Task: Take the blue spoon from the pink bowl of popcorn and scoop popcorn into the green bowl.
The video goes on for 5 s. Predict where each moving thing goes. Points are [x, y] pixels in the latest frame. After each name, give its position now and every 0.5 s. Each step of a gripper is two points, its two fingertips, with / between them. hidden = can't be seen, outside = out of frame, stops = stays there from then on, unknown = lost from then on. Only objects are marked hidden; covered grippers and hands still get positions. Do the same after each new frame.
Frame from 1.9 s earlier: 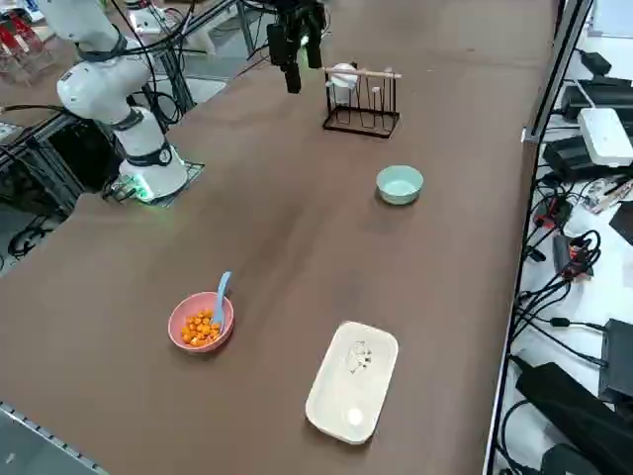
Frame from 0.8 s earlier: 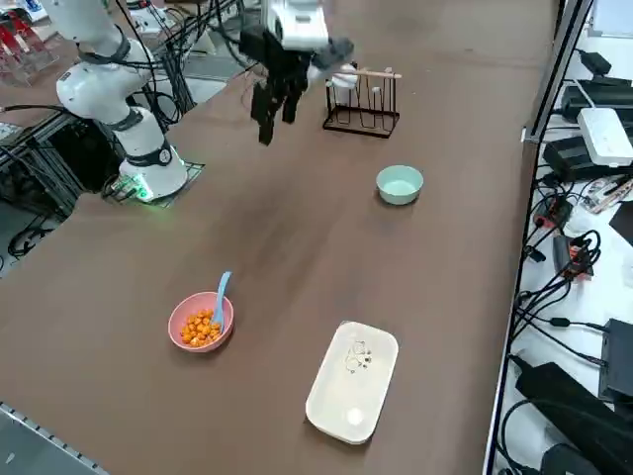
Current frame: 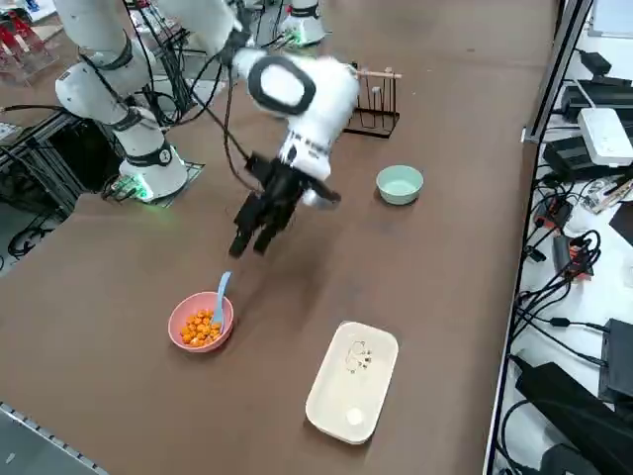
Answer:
blue spoon: [221, 303] [221, 303] [221, 303] [221, 303] [220, 304] [218, 305] [214, 306] [211, 306] [227, 294] [248, 279] [294, 240]
orange popcorn piece: [207, 330] [207, 330] [207, 330] [207, 330] [207, 330] [207, 330] [208, 330] [205, 328] [218, 315] [236, 298] [281, 274]
orange popcorn piece: [215, 327] [215, 327] [215, 327] [215, 327] [215, 327] [214, 326] [211, 323] [208, 321] [224, 309] [245, 295] [293, 255]
orange popcorn piece: [214, 332] [214, 332] [214, 332] [214, 332] [214, 332] [213, 332] [211, 331] [208, 328] [222, 316] [243, 301] [292, 260]
gripper: [234, 253]/[258, 252] [218, 266]/[241, 273] [214, 266]/[236, 273] [212, 274]/[232, 281] [214, 281]/[224, 285] [216, 284]/[219, 285] [215, 280]/[217, 282] [213, 277]/[215, 279] [215, 273]/[217, 275] [242, 253]/[243, 256] [296, 202]/[297, 206]

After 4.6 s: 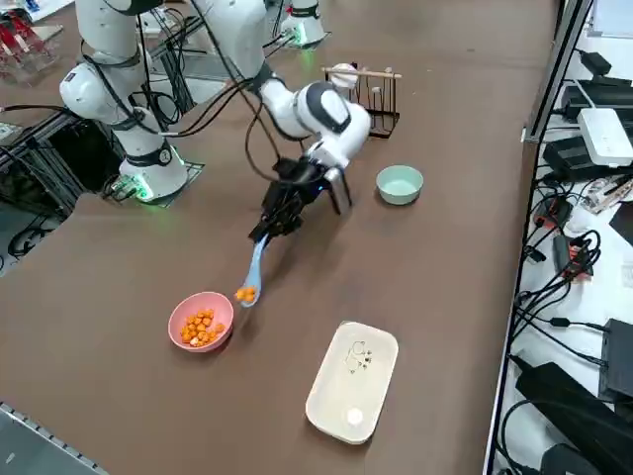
blue spoon: [253, 275] [308, 228] [363, 181] [392, 155] [396, 150] [400, 145] [400, 143] [400, 142] [353, 180] [306, 219] [271, 250]
orange popcorn piece: [240, 294] [294, 267] [348, 241] [377, 223] [381, 215] [386, 207] stops
orange popcorn piece: [250, 291] [307, 243] [364, 195] [395, 169] [399, 165] [403, 160] [396, 172] [386, 188] stops
orange popcorn piece: [248, 297] [307, 248] [365, 200] [396, 173] [400, 169] [404, 164] [407, 176] [409, 192] stops
gripper: [254, 242]/[256, 245] [311, 189]/[312, 192] [362, 150]/[363, 154] [390, 113]/[391, 117] [389, 108]/[389, 111] [392, 116]/[393, 118] [389, 128]/[390, 129] [390, 121]/[392, 121] [353, 132]/[355, 133] [310, 186]/[312, 188] [245, 226]/[248, 227]

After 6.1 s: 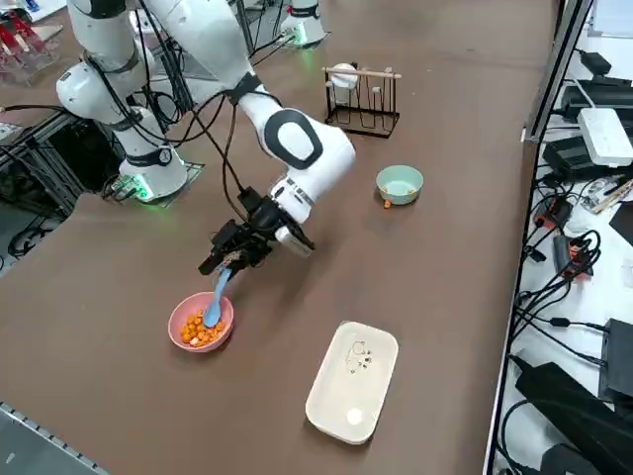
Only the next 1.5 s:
blue spoon: [216, 301] [221, 304] [226, 307] [228, 309]
gripper: [203, 272]/[221, 279] [217, 245]/[249, 252] [249, 214]/[284, 213] [290, 156]/[325, 139]

